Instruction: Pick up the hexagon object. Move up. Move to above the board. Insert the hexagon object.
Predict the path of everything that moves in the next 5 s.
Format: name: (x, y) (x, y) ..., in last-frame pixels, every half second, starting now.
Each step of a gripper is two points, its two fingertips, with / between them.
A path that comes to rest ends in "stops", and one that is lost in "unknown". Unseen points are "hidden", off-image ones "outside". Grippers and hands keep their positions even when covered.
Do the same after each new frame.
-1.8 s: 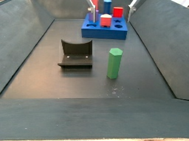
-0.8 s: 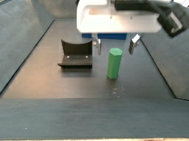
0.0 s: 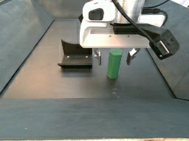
green hexagonal peg: (114, 63) (114, 63) (114, 64) (113, 62) (114, 53) (115, 38) (116, 22) (116, 8) (116, 0) hidden hidden
gripper: (101, 64)/(126, 63) (108, 63)/(119, 63) (107, 62)/(118, 62) (107, 62)/(119, 62) (109, 51)/(122, 51) (108, 37)/(121, 38) (109, 18)/(124, 20) outside outside outside outside

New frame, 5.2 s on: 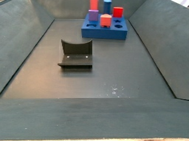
green hexagonal peg: hidden hidden hidden hidden (114, 1) (114, 5) (120, 7) (122, 12) (121, 15) stops
gripper: outside outside outside outside outside (111, 3)/(118, 4) (119, 4)/(126, 5) (118, 10)/(124, 12) (117, 13)/(123, 15) stops

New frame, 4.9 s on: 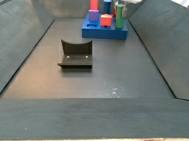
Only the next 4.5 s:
gripper: (118, 14)/(123, 16) (119, 14)/(125, 15) (117, 14)/(123, 16) (118, 14)/(124, 16) (118, 14)/(124, 16) (119, 14)/(125, 16) (120, 13)/(125, 16) (120, 13)/(124, 15) (118, 14)/(123, 16) (115, 18)/(120, 20)

